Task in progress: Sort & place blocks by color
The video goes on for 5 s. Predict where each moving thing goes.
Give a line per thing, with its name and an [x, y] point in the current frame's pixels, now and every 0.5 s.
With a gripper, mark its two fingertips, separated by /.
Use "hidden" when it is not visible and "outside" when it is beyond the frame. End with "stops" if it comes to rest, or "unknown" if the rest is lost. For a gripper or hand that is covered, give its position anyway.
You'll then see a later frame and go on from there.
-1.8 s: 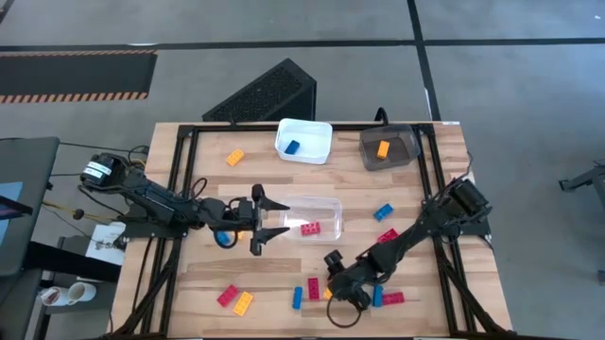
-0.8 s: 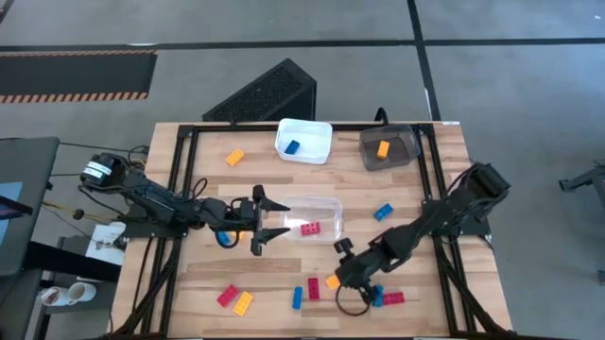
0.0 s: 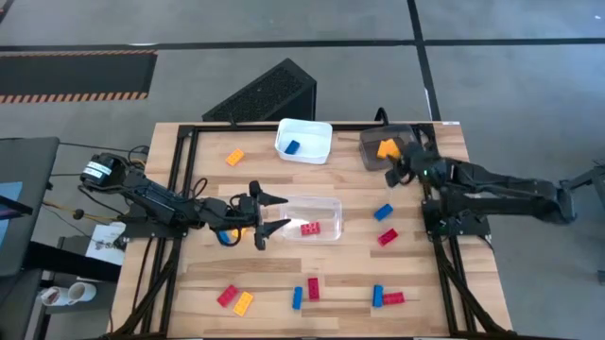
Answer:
yellow block: [391, 148] [397, 144] hidden hidden hidden [405, 152] [405, 152] [405, 152] hidden hidden hidden
blue block: [383, 212] [383, 212] [383, 212] [383, 212] [383, 212] [383, 212] hidden hidden hidden hidden [340, 174]
robot's right gripper: [388, 156]/[395, 151] [391, 151]/[400, 147] [386, 152]/[397, 147] [367, 179]/[373, 171] [367, 215]/[368, 202] [380, 226]/[385, 214] [367, 224]/[372, 213] [378, 217]/[379, 203] [386, 217]/[384, 203] [380, 213]/[379, 206] [336, 179]/[338, 172]

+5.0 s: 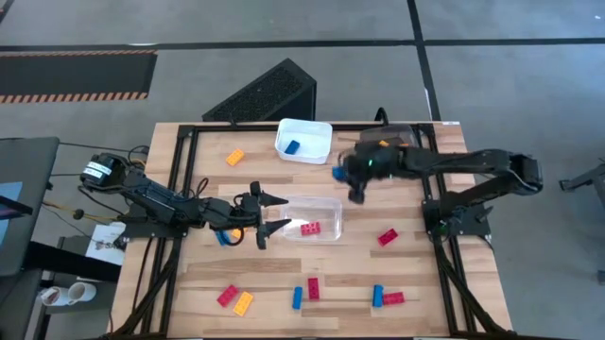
blue block: [340, 174] [325, 139] [314, 134] [315, 150] stops
robot's left gripper: [289, 202]/[292, 219] [289, 201]/[292, 218] [289, 201]/[292, 218] [289, 201]/[292, 218] [289, 202]/[292, 218] [289, 201]/[292, 218] [288, 203]/[292, 219] [273, 223]/[276, 241] [235, 267]/[243, 281] [224, 285]/[233, 298] [227, 282]/[235, 296]
robot's right gripper: [336, 179]/[338, 172] [322, 140]/[325, 134] [310, 140]/[314, 133] [320, 150]/[325, 139] [328, 186]/[329, 174] [338, 225]/[336, 212] stops

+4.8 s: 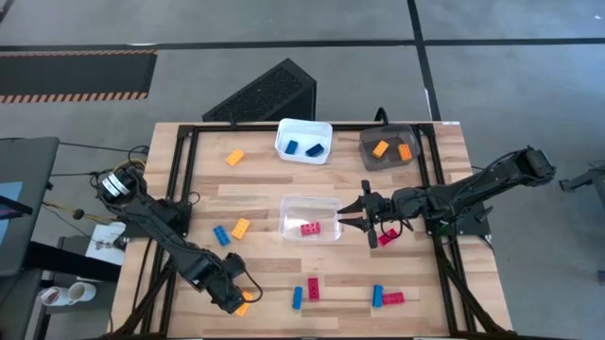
red block: hidden hidden hidden hidden [228, 296] [228, 295] [229, 295] hidden [270, 244] [306, 222] [311, 216]
robot's left gripper: [227, 282]/[235, 296] [227, 283]/[235, 296] [232, 290]/[236, 298] [235, 286]/[238, 295] [226, 288]/[235, 306] [220, 288]/[231, 305] [218, 286]/[229, 301] [226, 276]/[229, 282] [272, 233]/[274, 240] [308, 216]/[309, 223] [312, 215]/[314, 222]

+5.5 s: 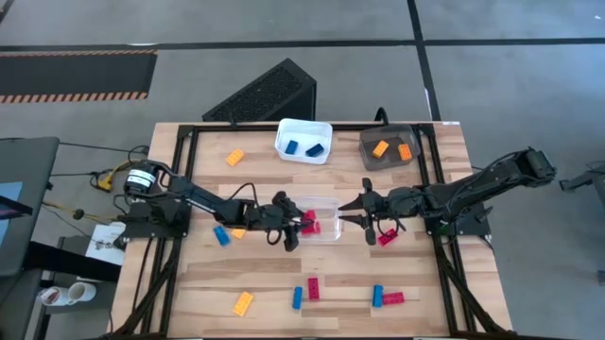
robot's left gripper: [307, 216]/[310, 225] [308, 218]/[310, 227] [310, 218]/[312, 225] [297, 224]/[297, 224] [269, 215]/[270, 216] [257, 195]/[264, 205] [236, 182]/[245, 190] [230, 157]/[241, 165] [229, 154]/[242, 164] [228, 154]/[240, 163] [241, 157]/[245, 160]

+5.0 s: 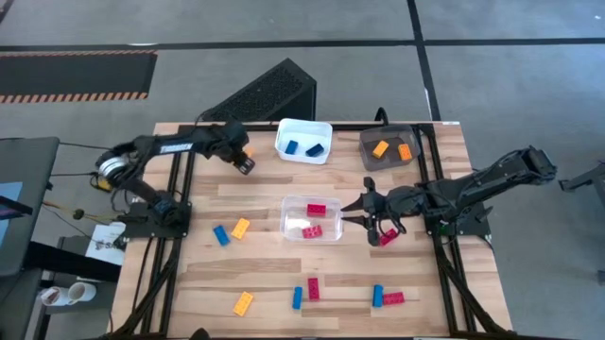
yellow block: [244, 153] [266, 166] [276, 196] [297, 211] [320, 220] [321, 217] [321, 216] [339, 192] [368, 157] [381, 144] [378, 156]
robot's left gripper: [241, 157]/[245, 160] [269, 165]/[271, 170] [277, 196]/[278, 203] [298, 213]/[298, 220] [322, 223]/[322, 230] [322, 218]/[322, 225] [321, 215]/[322, 225] [305, 201]/[310, 218] [288, 196]/[295, 211] stops
robot's right gripper: [341, 220]/[341, 211] [340, 224]/[339, 215] [318, 222]/[318, 212] [313, 223]/[314, 199] [314, 224]/[314, 201] [314, 224]/[314, 207] [315, 222]/[314, 212] [326, 204]/[328, 194] [362, 153]/[369, 146] [374, 141]/[380, 137] [379, 140]/[390, 136]

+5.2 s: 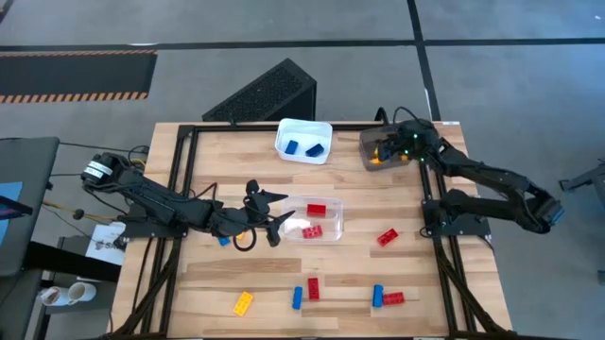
blue block: [377, 296] [377, 296] [377, 296] [376, 295] [370, 291] [363, 288] [357, 283] stops
red block: [393, 298] [393, 298] [393, 298] [393, 298] hidden hidden hidden hidden [381, 278] stops
robot's left gripper: [288, 196]/[294, 210] [296, 208]/[299, 224] [295, 215]/[296, 232] [287, 209]/[288, 225] stops
robot's right gripper: [374, 141]/[385, 136] [357, 164]/[360, 151] [364, 239]/[359, 221] [380, 281]/[370, 265] [386, 298]/[373, 284] [382, 297]/[372, 287] [374, 288]/[373, 287] [370, 283]/[365, 274] [359, 286]/[350, 271] [359, 292]/[350, 277] [362, 287]/[353, 273]

